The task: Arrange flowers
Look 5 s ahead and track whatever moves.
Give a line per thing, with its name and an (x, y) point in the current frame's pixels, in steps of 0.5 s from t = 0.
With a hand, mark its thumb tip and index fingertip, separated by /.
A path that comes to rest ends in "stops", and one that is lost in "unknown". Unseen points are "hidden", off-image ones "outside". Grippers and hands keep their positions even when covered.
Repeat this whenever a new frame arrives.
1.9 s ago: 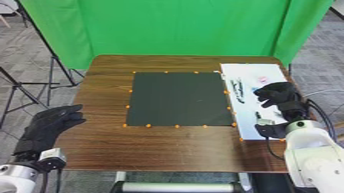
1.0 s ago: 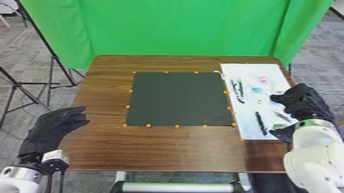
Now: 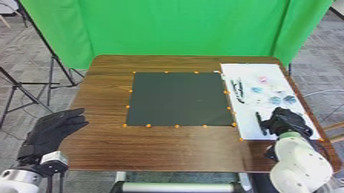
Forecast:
dark green leafy sprig: (261, 123) (261, 123) (261, 123) (261, 123) (262, 123) hidden (266, 121) (259, 109) hidden hidden hidden
left hand: (88, 123)/(84, 109) (89, 122)/(85, 109) (89, 122)/(85, 108) (89, 121)/(85, 108) (89, 121)/(85, 108) (89, 120)/(84, 108) (87, 121)/(83, 108) (84, 121)/(80, 108) (82, 120)/(77, 107) (79, 118)/(74, 106) (83, 115)/(78, 102)
right hand: (261, 124)/(271, 114) (257, 128)/(267, 116) (255, 128)/(265, 117) (256, 128)/(264, 119) (259, 128)/(264, 120) (260, 127)/(266, 119) (260, 126)/(266, 119) (254, 111)/(261, 105) (229, 90)/(235, 84) (186, 93)/(192, 86) (155, 104)/(159, 95)

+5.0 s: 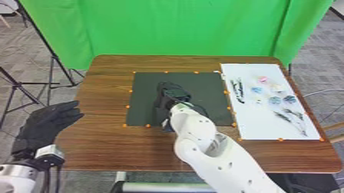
dark green leafy sprig: hidden (156, 99) (154, 108) (151, 111) (147, 114) stops
left hand: (83, 115)/(78, 102) (88, 108)/(83, 95) (90, 105)/(85, 92) (91, 105)/(86, 92) (92, 105)/(86, 92) (82, 112)/(76, 99) (71, 121)/(65, 107) (74, 120)/(69, 107) (78, 119)/(73, 105) stops
right hand: (155, 104)/(159, 95) (155, 107)/(157, 100) (152, 114)/(155, 106) (150, 115)/(153, 106) (147, 115)/(151, 106) (155, 104)/(161, 91) (174, 86)/(183, 71) (259, 98)/(273, 89) (284, 115)/(299, 106) (293, 122)/(306, 114) (293, 127)/(303, 120)

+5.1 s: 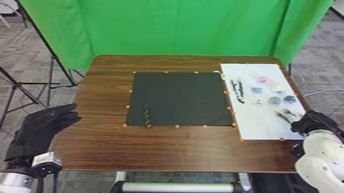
branched light green sprig: (291, 120) (290, 121) (289, 119) (271, 101) (238, 88) (207, 97) (175, 107) (163, 111) stops
left hand: (81, 118)/(76, 105) (81, 119)/(76, 106) (82, 120)/(77, 107) (80, 122)/(75, 108) (78, 121)/(73, 107) (81, 118)/(76, 105) (83, 116)/(78, 102) (84, 115)/(80, 102) (86, 116)/(81, 103) stops
right hand: (292, 128)/(302, 121) (294, 128)/(301, 121) (294, 125)/(301, 119) (279, 105)/(285, 100) (247, 92)/(253, 86) (216, 101)/(220, 95) (185, 111)/(187, 103) (170, 114)/(172, 107) stops

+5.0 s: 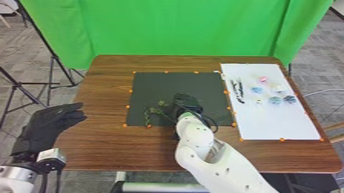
left hand: (86, 117)/(82, 104) (86, 118)/(82, 105) (87, 120)/(83, 106) (85, 123)/(80, 110) (84, 125)/(80, 112) (86, 123)/(82, 110) (88, 122)/(84, 108) (90, 119)/(85, 106) (91, 117)/(87, 104) stops
right hand: (171, 113)/(175, 106) (171, 113)/(175, 105) (164, 109)/(175, 100) (173, 96)/(186, 89) (192, 86)/(205, 80) (219, 83)/(229, 76) (232, 83)/(240, 75) (234, 94)/(241, 86) (232, 96)/(238, 89) (230, 94)/(235, 88) (229, 93)/(233, 87)

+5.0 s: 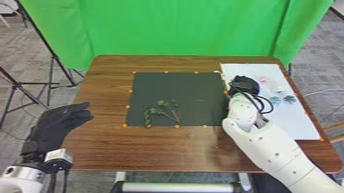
dark forked sprig: (235, 90) (228, 85) (220, 86) (213, 104) (206, 107) (202, 109) (199, 108) stops
left hand: (93, 117)/(89, 104) (91, 120)/(87, 107) (89, 122)/(84, 109) (88, 123)/(84, 110) (88, 123)/(84, 110) (87, 123)/(83, 110) (87, 125)/(83, 111) (85, 126)/(81, 113) (87, 126)/(83, 112) (89, 124)/(85, 111) (91, 123)/(88, 109)
right hand: (229, 93)/(233, 87) (222, 90)/(226, 83) (213, 90)/(217, 83) (208, 109)/(212, 101) (203, 112)/(206, 104) (199, 113)/(202, 105) (195, 114)/(202, 103) (191, 114)/(200, 100) (208, 109)/(216, 96) (230, 104)/(237, 92) (247, 102)/(254, 92)

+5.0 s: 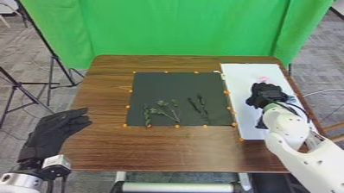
left hand: (91, 123)/(88, 109) (95, 122)/(91, 109) (95, 122)/(91, 109) (95, 123)/(91, 109) (87, 124)/(82, 110) (87, 119)/(83, 106) (90, 114)/(86, 100) (93, 108)/(89, 95) (94, 108)/(90, 94) stops
right hand: (247, 102)/(254, 92) (248, 103)/(255, 94) (256, 105)/(259, 96) (256, 96)/(260, 88) (203, 95)/(206, 86) (175, 98)/(178, 88) (153, 101)/(155, 92) (132, 104)/(133, 95) (131, 105)/(133, 96) (130, 106)/(134, 96) (128, 112)/(133, 100)

